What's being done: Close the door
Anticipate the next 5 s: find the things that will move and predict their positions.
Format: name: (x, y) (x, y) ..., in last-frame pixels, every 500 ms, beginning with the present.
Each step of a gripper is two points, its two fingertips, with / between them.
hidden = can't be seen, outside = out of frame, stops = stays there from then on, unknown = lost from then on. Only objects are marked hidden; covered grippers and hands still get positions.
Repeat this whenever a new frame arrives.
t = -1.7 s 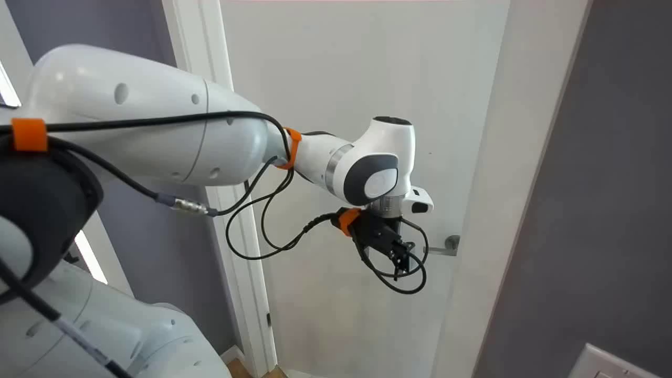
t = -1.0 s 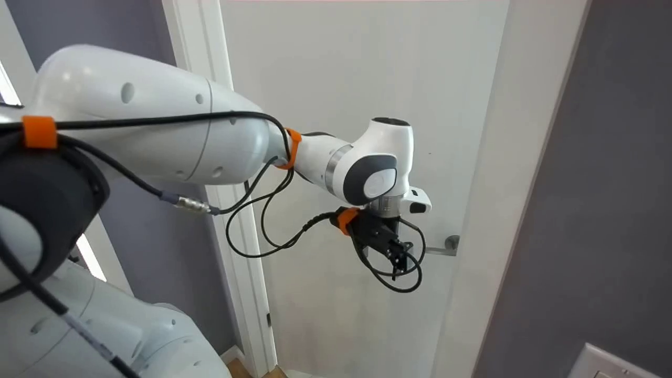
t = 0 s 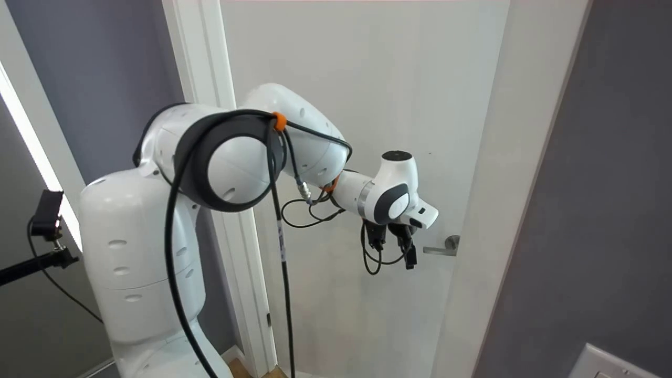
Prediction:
gripper: (410, 267)/(402, 246) (414, 266)/(407, 245) (424, 266)/(419, 242) (425, 265)/(421, 240) (431, 268)/(427, 243) (433, 271)/(429, 246) (433, 274)/(430, 249) (440, 279)/(436, 253) (441, 288)/(436, 262) (436, 305)/(434, 278) (424, 317)/(428, 290)

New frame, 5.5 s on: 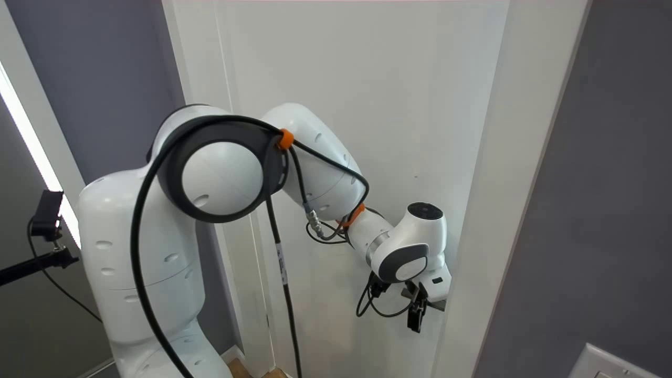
gripper: (417, 330)/(426, 303) (402, 338)/(415, 312) (397, 349)/(411, 320) (390, 359)/(405, 329) (389, 365)/(404, 334) (388, 365)/(403, 334) (383, 359)/(396, 326) (374, 349)/(385, 317) (372, 341)/(381, 309) (370, 331)/(377, 298) (375, 328)/(374, 292)

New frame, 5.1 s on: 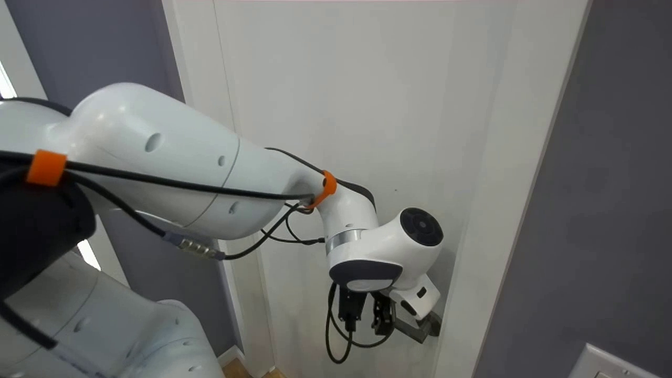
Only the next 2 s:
gripper: (376, 327)/(374, 291) (386, 318)/(374, 280) (393, 306)/(372, 270) (392, 294)/(369, 259) (378, 288)/(356, 255)

